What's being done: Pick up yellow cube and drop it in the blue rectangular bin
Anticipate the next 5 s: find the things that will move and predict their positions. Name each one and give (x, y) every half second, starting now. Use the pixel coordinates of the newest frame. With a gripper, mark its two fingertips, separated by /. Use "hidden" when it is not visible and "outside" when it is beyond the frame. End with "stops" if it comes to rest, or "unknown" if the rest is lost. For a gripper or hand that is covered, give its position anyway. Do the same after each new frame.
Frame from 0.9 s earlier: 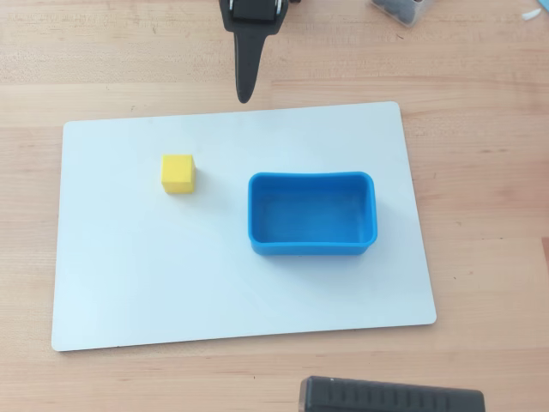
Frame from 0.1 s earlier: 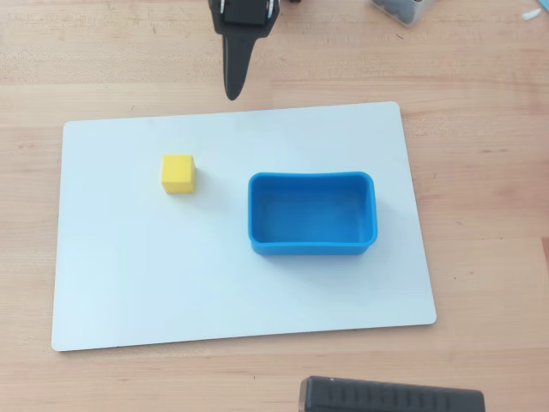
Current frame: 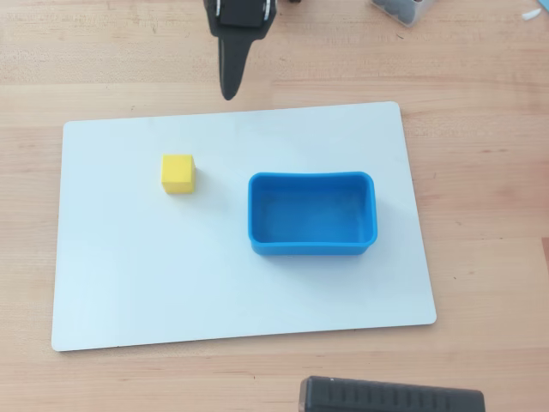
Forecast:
yellow cube: (178, 174) (178, 174) (178, 174) (178, 174) (178, 174) (178, 174) (178, 174) (176, 169) (234, 173) (296, 183) (319, 212)
gripper: (228, 100)/(228, 100) (191, 125)/(191, 125) (190, 159)/(190, 159) (177, 147)/(175, 170) (171, 147)/(169, 179) (180, 161)/(179, 192) (188, 166)/(188, 183) (184, 167)/(182, 184) (258, 165)/(259, 183) (302, 175)/(307, 192) (311, 180)/(318, 199)

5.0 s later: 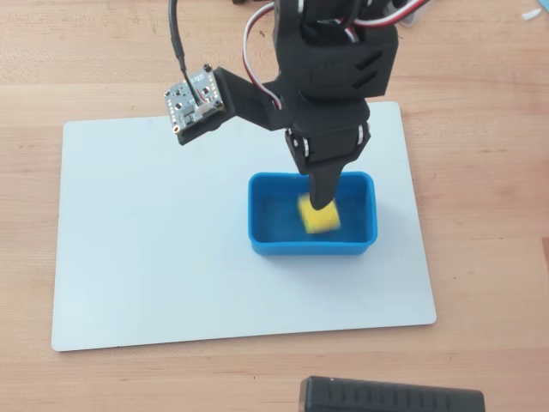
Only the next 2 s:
gripper: (311, 180)/(318, 199) (289, 171)/(290, 179) (247, 135)/(247, 135) (256, 119)/(256, 119) (258, 116)/(258, 116)

